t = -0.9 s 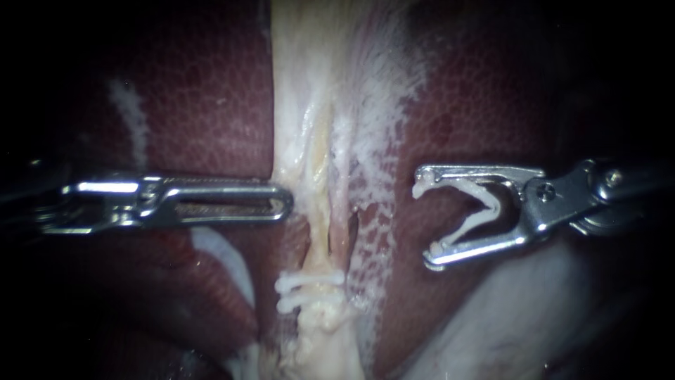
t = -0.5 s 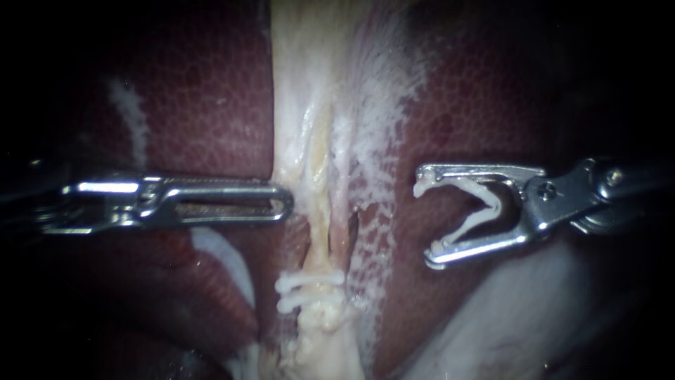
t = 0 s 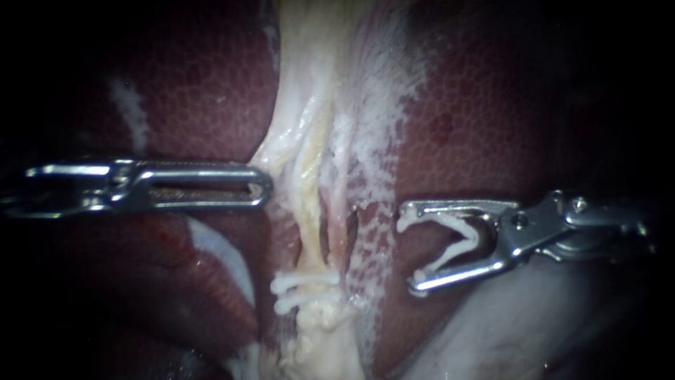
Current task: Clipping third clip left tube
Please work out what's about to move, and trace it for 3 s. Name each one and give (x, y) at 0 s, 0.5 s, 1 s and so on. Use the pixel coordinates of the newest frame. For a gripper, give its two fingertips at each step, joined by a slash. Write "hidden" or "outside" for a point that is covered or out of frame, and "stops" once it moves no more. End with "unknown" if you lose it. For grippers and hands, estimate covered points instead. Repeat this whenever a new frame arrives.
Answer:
white surgical clip: (437, 241) (378, 247) (347, 264) (317, 280) (295, 278) (292, 242) (286, 235)
pale gallbladder neck and duct: (308, 156) (295, 158) stops
left gripper: (272, 188)/(268, 180) (256, 197)/(252, 190) (255, 199)/(250, 191) stops
right gripper: (400, 209)/(410, 289) (343, 218)/(347, 289) (311, 237)/(319, 307) (279, 255)/(292, 324) (257, 253)/(269, 323) (252, 221)/(260, 284) (250, 228)/(250, 256)

